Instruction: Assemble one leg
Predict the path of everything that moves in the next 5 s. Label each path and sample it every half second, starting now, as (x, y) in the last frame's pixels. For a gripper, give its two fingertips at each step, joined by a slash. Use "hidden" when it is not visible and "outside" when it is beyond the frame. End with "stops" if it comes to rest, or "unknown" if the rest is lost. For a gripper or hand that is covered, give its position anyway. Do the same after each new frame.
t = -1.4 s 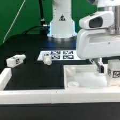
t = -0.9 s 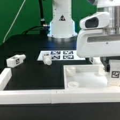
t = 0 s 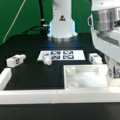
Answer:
gripper: (112, 69)/(117, 72) (105, 68)/outside (104, 68)/outside (102, 71)/outside (108, 70)/(118, 71) (110, 69)/(118, 72) (115, 69)/(116, 73) (110, 69)/outside (105, 69)/outside (101, 71)/outside (108, 71)/(119, 71)

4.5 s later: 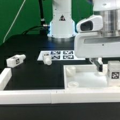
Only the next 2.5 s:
gripper: (101, 71)/outside (108, 71)/(119, 71) (110, 70)/(118, 72) (116, 69)/(118, 73) (115, 70)/(115, 74) (118, 56)/outside

